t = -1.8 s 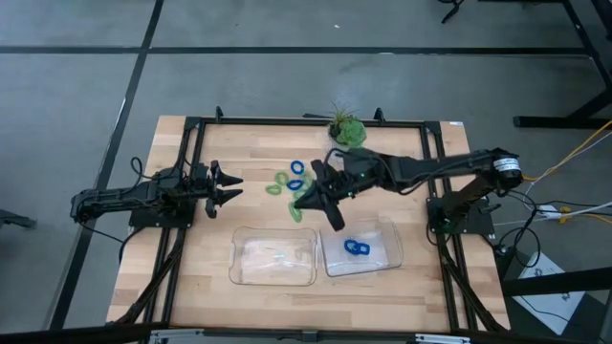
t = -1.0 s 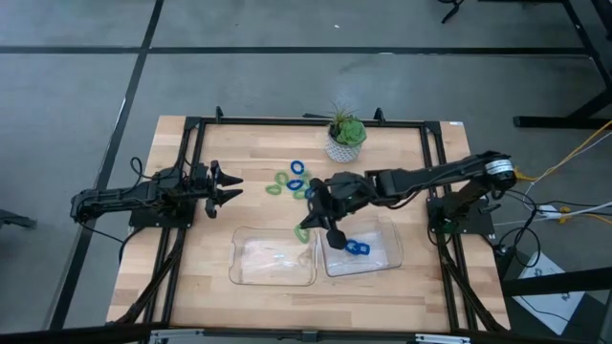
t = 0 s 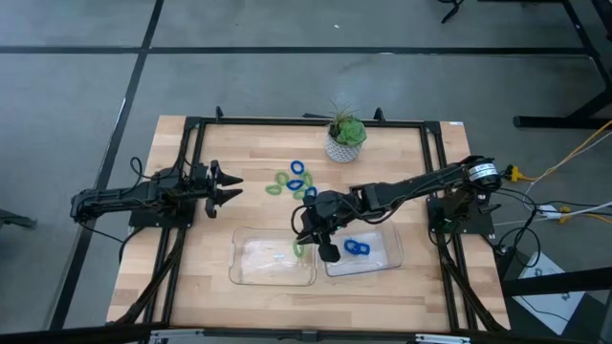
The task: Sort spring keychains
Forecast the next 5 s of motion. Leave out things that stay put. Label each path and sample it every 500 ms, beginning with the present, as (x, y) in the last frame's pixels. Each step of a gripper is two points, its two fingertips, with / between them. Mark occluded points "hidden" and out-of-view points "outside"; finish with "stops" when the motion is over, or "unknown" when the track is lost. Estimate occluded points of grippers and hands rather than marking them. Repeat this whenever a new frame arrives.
robot's right gripper: (298, 243)/(297, 239) (297, 246)/(295, 237) (294, 231)/(292, 223) (293, 199)/(293, 191) (296, 203)/(296, 195) (299, 201)/(300, 194) (303, 197)/(306, 192) (303, 200)/(306, 195) (312, 194)/(315, 189) stops

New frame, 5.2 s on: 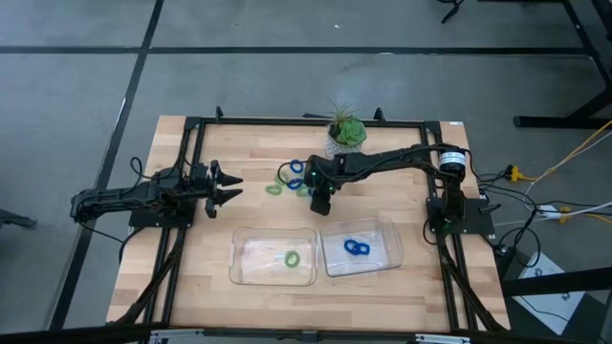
blue spring coil ring: (314, 192) (314, 192) hidden hidden hidden (292, 183) (291, 191) (295, 202) (305, 205) (320, 208) (336, 204)
robot's right gripper: (313, 197)/(315, 191) (314, 199)/(316, 193) (314, 200)/(315, 195) (316, 198)/(316, 197) (307, 189)/(307, 188) (291, 189)/(291, 188) (289, 200)/(289, 200) (293, 211)/(293, 211) (306, 213)/(305, 212) (322, 216)/(321, 215) (333, 212)/(333, 211)

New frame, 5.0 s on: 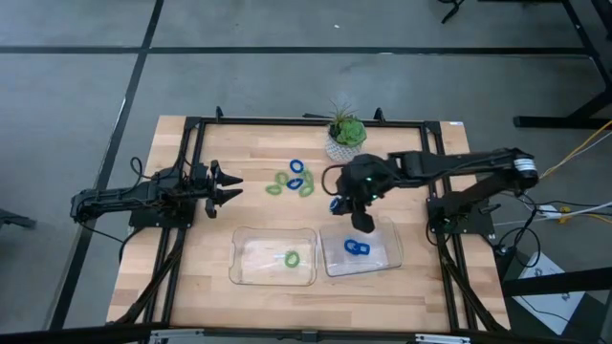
blue spring coil ring: (336, 204) (348, 222) (358, 242) (361, 247) (362, 248) (361, 256) (357, 262) stops
robot's right gripper: (333, 212)/(333, 211) (346, 230)/(346, 230) (357, 251)/(357, 250) (362, 256)/(361, 253) (366, 252)/(366, 249) (366, 254)/(364, 241) (353, 256)/(351, 243) (345, 257)/(342, 243) (322, 241)/(317, 225) (305, 211)/(306, 198) (294, 201)/(298, 189)

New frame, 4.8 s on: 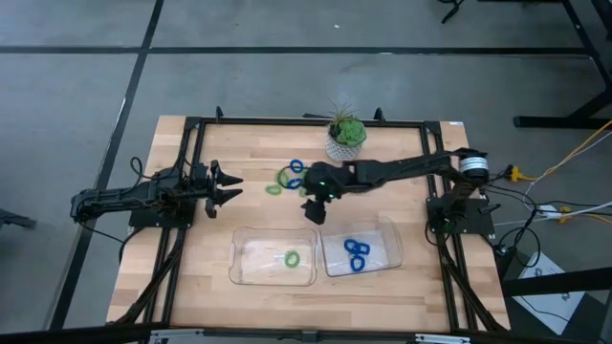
green spring coil ring: (306, 190) (306, 190) hidden hidden hidden hidden hidden hidden hidden (293, 177) (299, 178)
robot's right gripper: (302, 206)/(305, 194) (290, 196)/(296, 184) (302, 197)/(308, 187) (304, 199)/(308, 188) (305, 200)/(306, 188) (308, 199)/(309, 191) (308, 200)/(308, 193) (308, 198)/(308, 197) (305, 197)/(305, 196) (296, 190)/(296, 189) (302, 181)/(302, 180)

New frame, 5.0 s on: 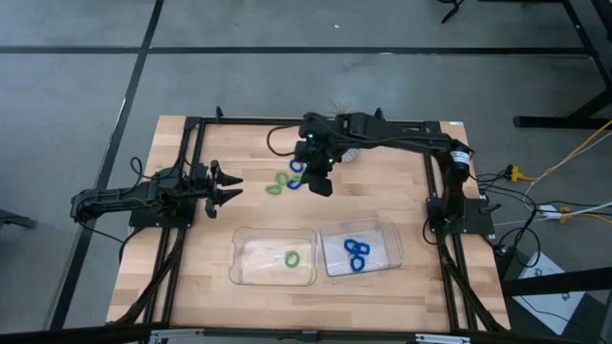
green spring coil ring: (299, 178) (297, 196) (294, 214) (292, 235) (291, 249) (294, 256) (295, 258) (303, 271) stops
robot's right gripper: (302, 181)/(302, 180) (307, 181)/(307, 180) (302, 208)/(302, 207) (296, 240)/(296, 240) (297, 252)/(297, 252) (300, 257)/(299, 257) (304, 260)/(303, 258) (303, 262)/(298, 251) (286, 237)/(281, 223) (279, 225)/(274, 209) (283, 199)/(282, 183)

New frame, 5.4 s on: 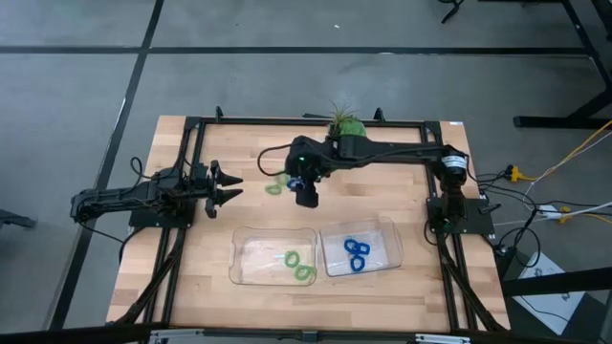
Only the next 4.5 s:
blue spring coil ring: (295, 184) (295, 184) (295, 184) (295, 184) (296, 183) (297, 183) (298, 183) (296, 183) (288, 177) (279, 170)
robot's right gripper: (292, 189)/(293, 176) (305, 194)/(304, 181) (300, 197)/(295, 185) (298, 202)/(293, 190) (293, 193)/(291, 181) (297, 193)/(297, 183) (298, 189)/(298, 188) (298, 191)/(298, 191) (286, 181)/(286, 181) (278, 173)/(278, 173)

